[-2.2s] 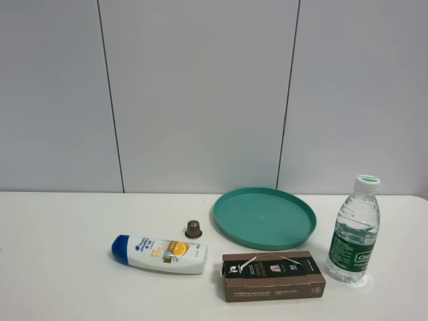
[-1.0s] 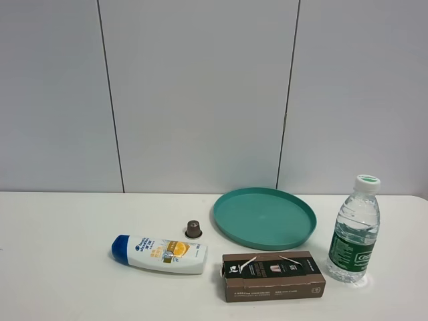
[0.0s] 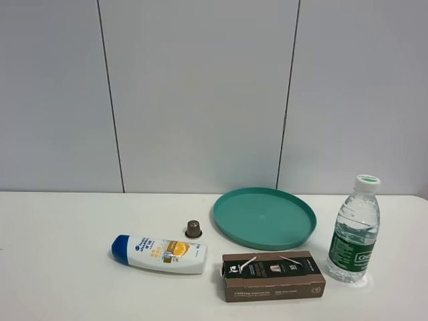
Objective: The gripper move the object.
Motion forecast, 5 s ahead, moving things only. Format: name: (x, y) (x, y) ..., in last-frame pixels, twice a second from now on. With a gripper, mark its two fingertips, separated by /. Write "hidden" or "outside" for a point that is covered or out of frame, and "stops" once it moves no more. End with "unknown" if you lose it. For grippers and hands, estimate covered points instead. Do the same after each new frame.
clear water bottle with green label: (355, 231) (355, 231) (355, 231) (355, 231) (355, 231) (355, 231) (355, 231) (355, 231) (351, 232) (356, 223) (336, 172)
black robot gripper: outside outside (420, 131)/(427, 141) (404, 165)/(423, 179) (388, 199)/(418, 217) (361, 224)/(394, 244) (330, 227)/(354, 247) (313, 230)/(338, 252) (314, 227)/(329, 248) (325, 216)/(335, 234) (304, 159)/(312, 178)

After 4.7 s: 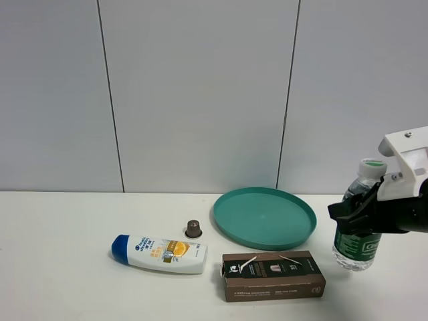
clear water bottle with green label: (361, 217) (322, 148) (284, 78) (238, 88) (187, 150) (183, 173) (182, 181) stops
black robot gripper: (329, 211)/(340, 229) (290, 130)/(297, 150) (250, 48)/(254, 71) (204, 61)/(212, 79) (153, 136)/(169, 144) (149, 168)/(165, 171) (150, 181)/(163, 176) (150, 176)/(159, 167) (154, 136)/(163, 142) (188, 45)/(196, 69) (254, 24)/(252, 65)

